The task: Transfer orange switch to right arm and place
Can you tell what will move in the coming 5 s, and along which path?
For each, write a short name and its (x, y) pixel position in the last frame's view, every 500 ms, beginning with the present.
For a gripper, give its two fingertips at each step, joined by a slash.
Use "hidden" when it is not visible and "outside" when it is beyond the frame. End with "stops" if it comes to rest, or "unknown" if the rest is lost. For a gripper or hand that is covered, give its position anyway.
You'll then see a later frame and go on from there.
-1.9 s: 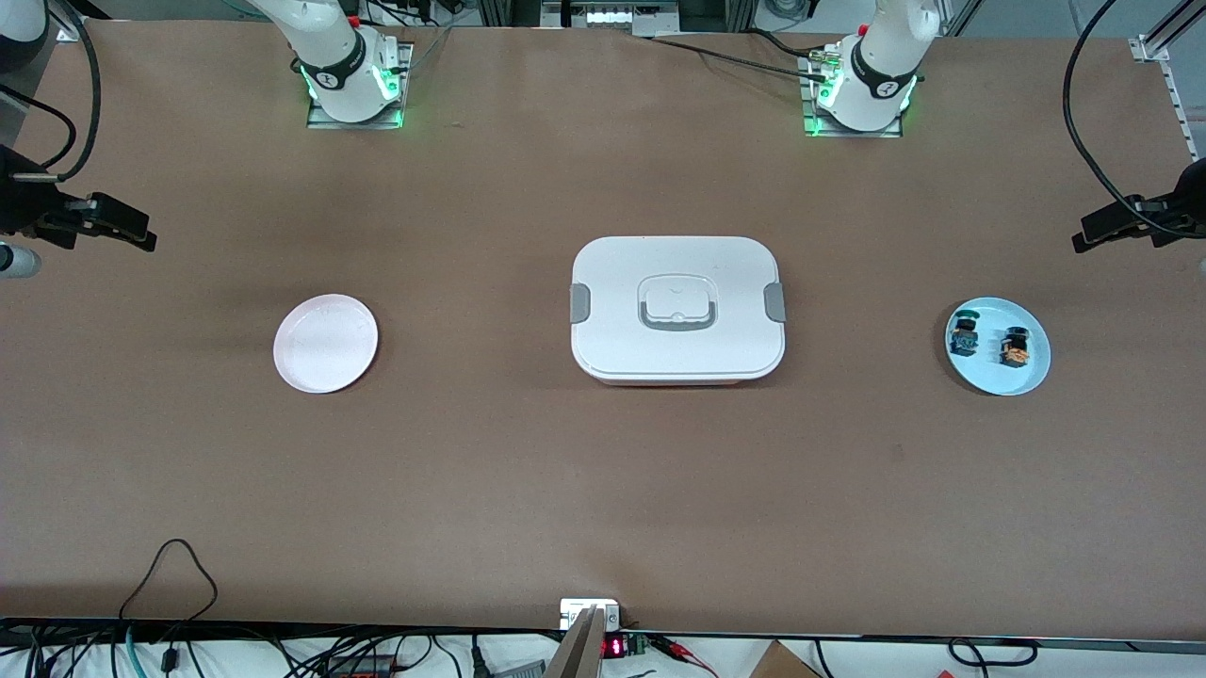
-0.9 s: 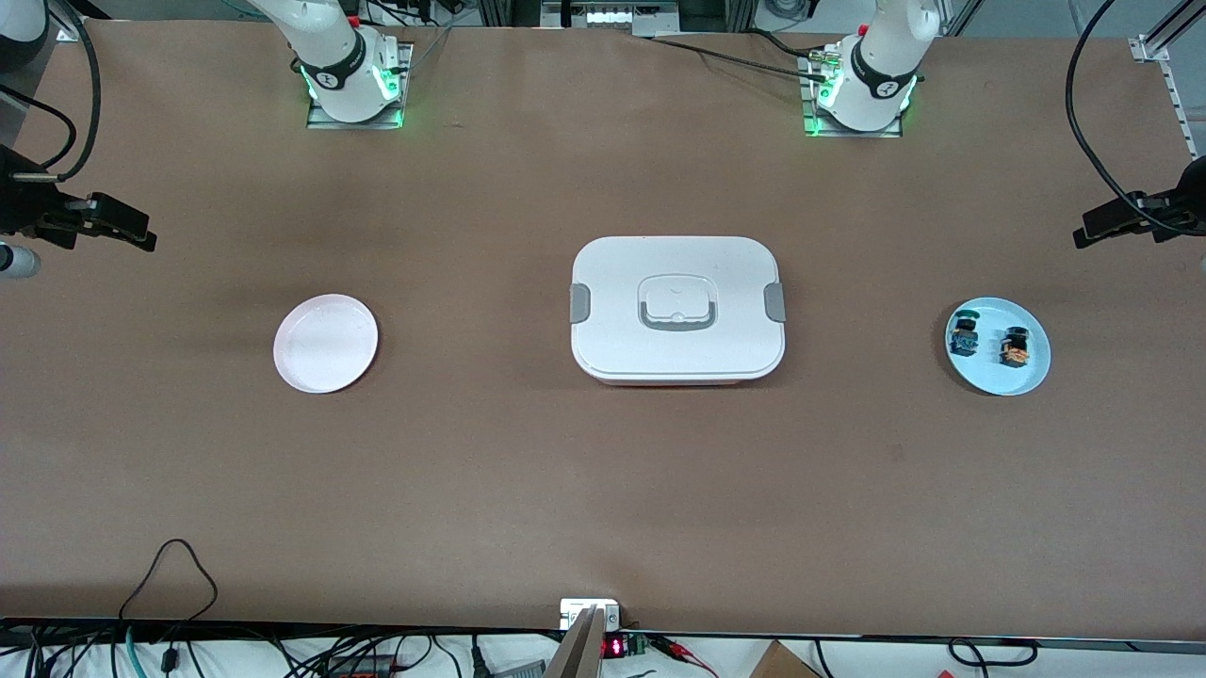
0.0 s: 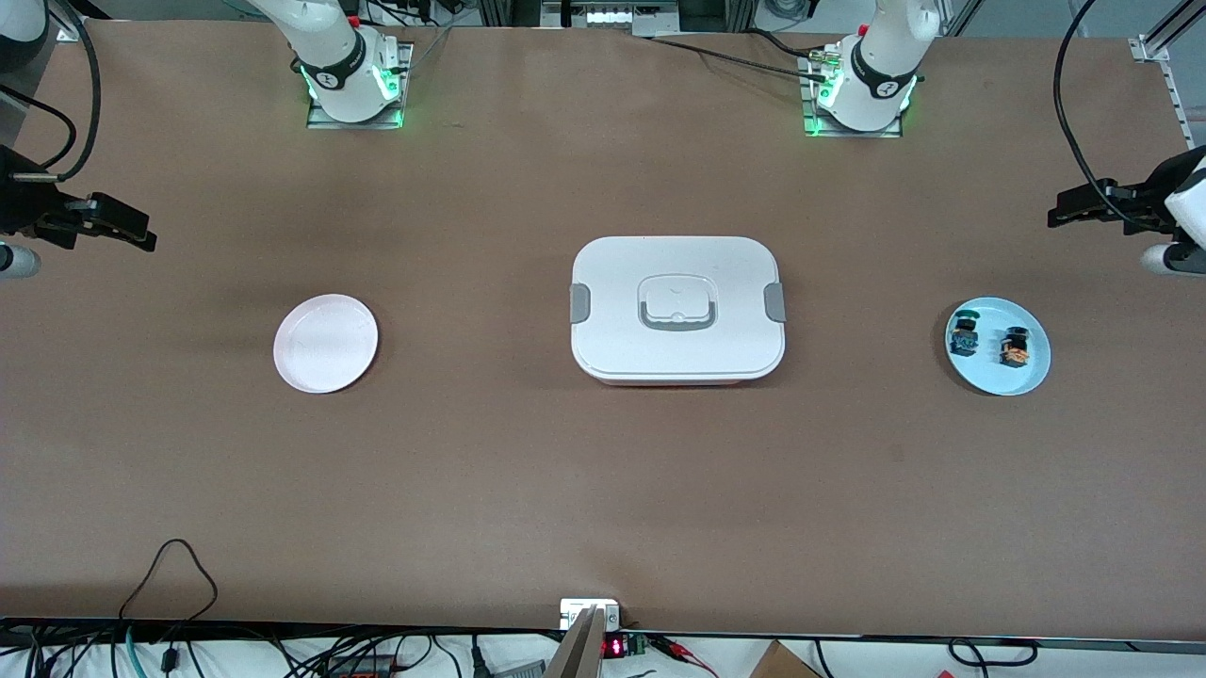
robot's left gripper: (1051, 219)/(1121, 227) (1061, 223)/(1124, 254) (1045, 252)/(1080, 302) (1032, 277)/(1051, 328) (1024, 295)/(1030, 344) (1006, 306)/(1005, 352) (1019, 316)/(1017, 362) (1019, 323)/(1016, 368) (1019, 324)/(1016, 369) (1017, 333)/(1015, 367) (1020, 338)/(1020, 373)

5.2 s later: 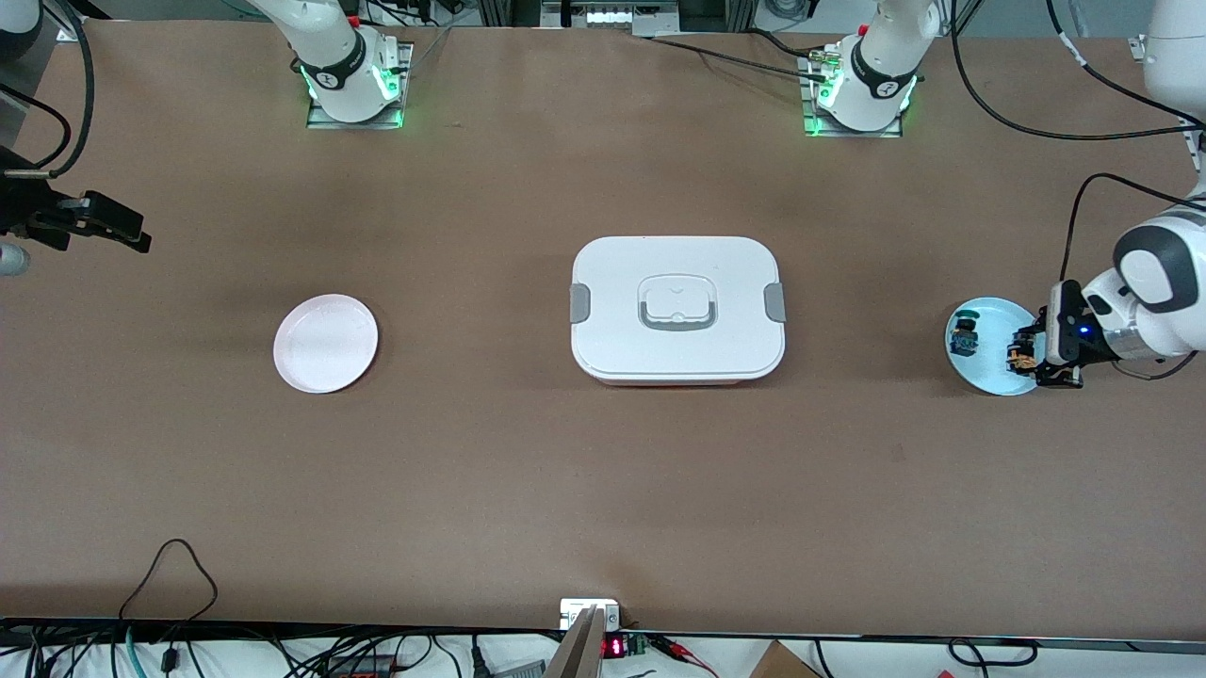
orange and black switch: (1021, 352) (980, 341) (911, 319) (837, 294) (763, 270) (681, 249) (598, 229) stops
robot's left gripper: (1022, 335)/(1021, 372) (985, 321)/(980, 363) (913, 297)/(906, 344) (853, 262)/(840, 312) (773, 245)/(761, 298) (676, 218)/(670, 274) (589, 203)/(593, 263) stops
robot's right gripper: (69, 243)/(144, 246) (70, 243)/(145, 245) (70, 243)/(145, 245) (72, 240)/(147, 242) (139, 236)/(205, 230) (260, 237)/(297, 220) (361, 241)/(361, 226) (465, 231)/(462, 223) (528, 233)/(517, 235) (561, 244)/(547, 254) (583, 241)/(570, 250)

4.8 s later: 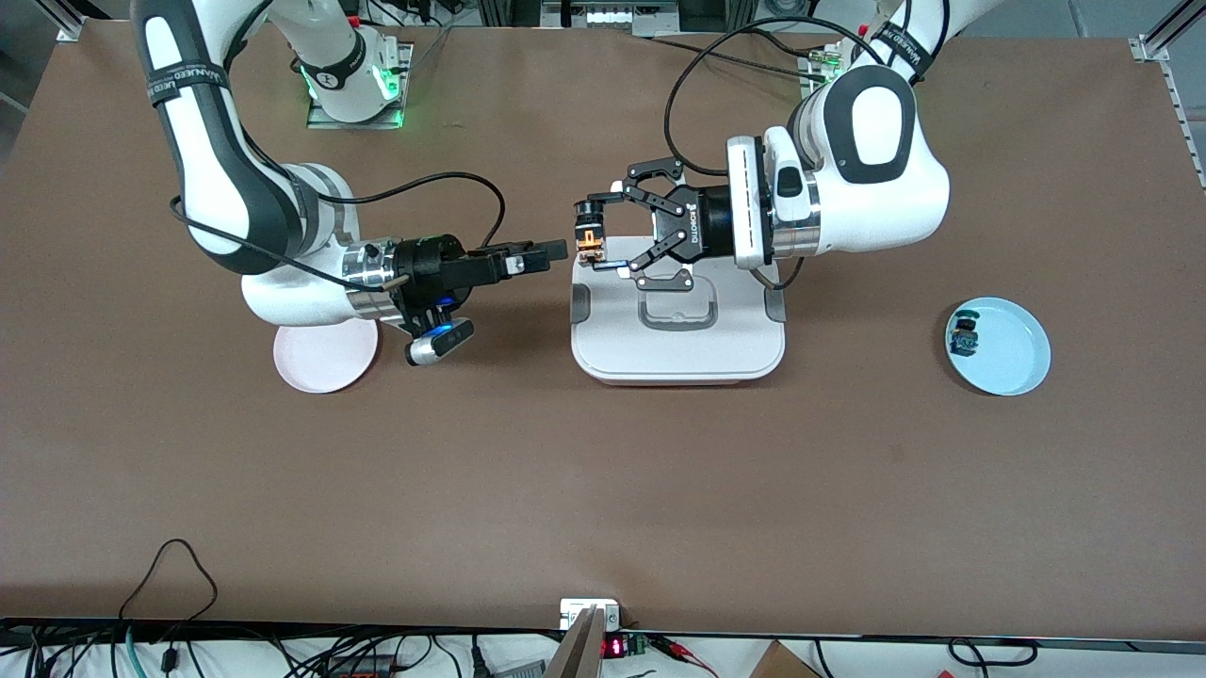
orange and black switch: (590, 230) (590, 230) (590, 230) (590, 230) (589, 231) (586, 237) (565, 254) (493, 272) (397, 270) (320, 257) (290, 275)
robot's left gripper: (587, 205)/(592, 264) (587, 205)/(592, 264) (587, 205)/(592, 264) (587, 205)/(592, 264) (587, 206)/(592, 265) (590, 203)/(600, 283) (707, 255)/(719, 336) (874, 251)/(876, 323) (986, 266)/(982, 329) (1030, 290)/(1024, 354) (1063, 269)/(1092, 343)
robot's right gripper: (570, 248)/(554, 258) (590, 236)/(578, 244) (597, 231)/(587, 236) (607, 230)/(600, 231) (610, 230)/(606, 230) (605, 236)/(600, 235) (595, 245)/(590, 244) (530, 269)/(524, 267) (389, 277)/(381, 274) (333, 257)/(335, 248) (280, 276)/(291, 262)

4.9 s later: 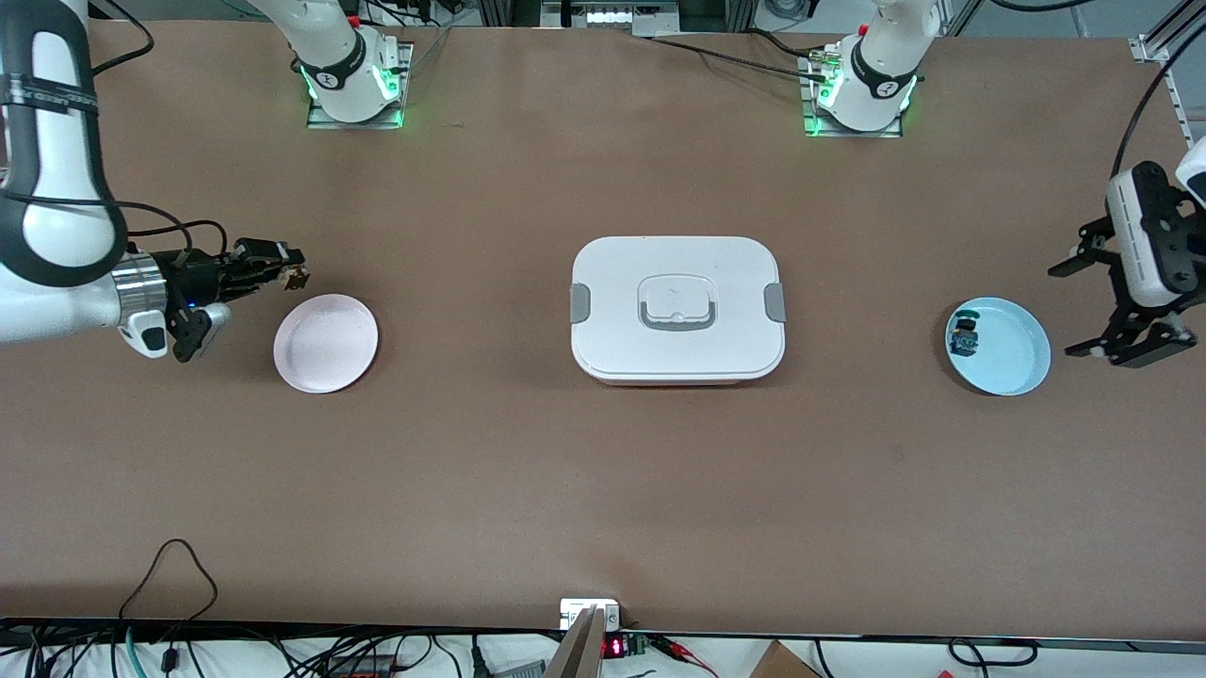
orange and black switch: (292, 267) (279, 308) (287, 328) (304, 338) (321, 336) (325, 331) stops
robot's left gripper: (1055, 276)/(1071, 349) (1084, 301)/(1165, 364) (1065, 302)/(1147, 339) (1043, 265)/(1118, 282) (1040, 264)/(1116, 271) (1033, 260)/(1106, 267) (1052, 267)/(1130, 274) stops
robot's right gripper: (291, 269)/(300, 257) (269, 317)/(282, 298) (277, 342)/(287, 322) (292, 356)/(300, 336) (314, 351)/(321, 331) (323, 340)/(329, 320) (316, 348)/(329, 311) (292, 370)/(310, 321) (227, 379)/(256, 323) (179, 342)/(236, 298) (191, 293)/(258, 284)

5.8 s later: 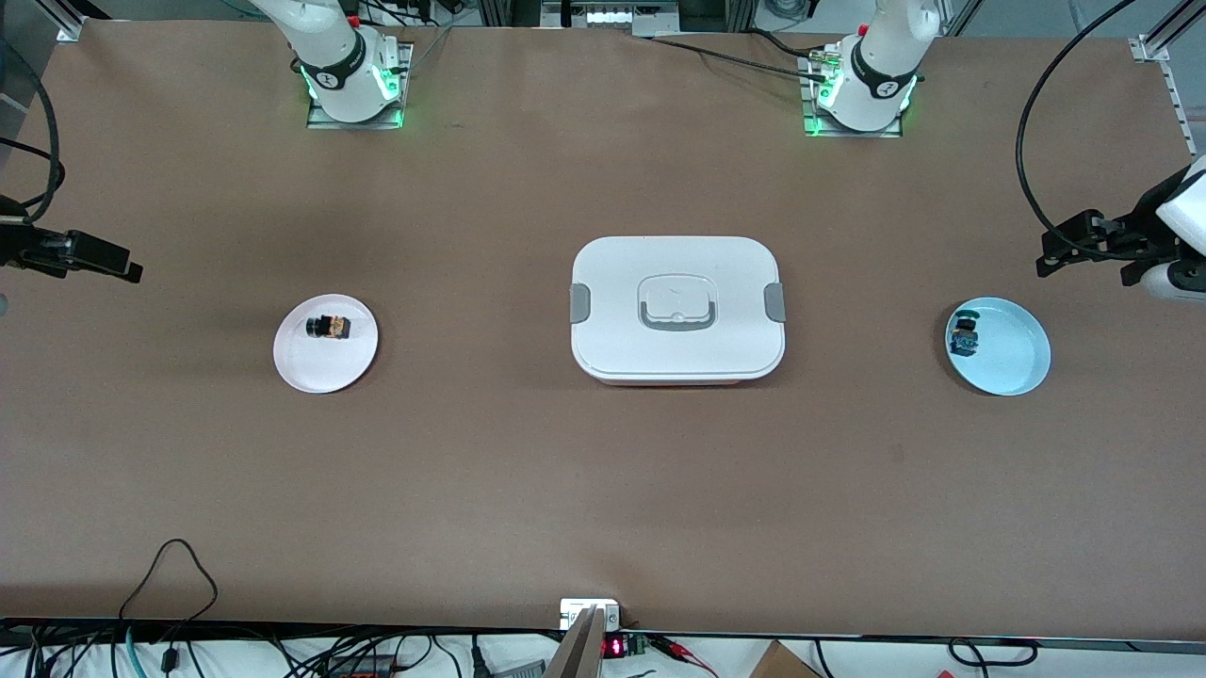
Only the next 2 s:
robot's right gripper: (68, 270)/(136, 275) (86, 262)/(155, 265) (79, 244)/(149, 248) (63, 240)/(135, 244) (63, 232)/(136, 235)

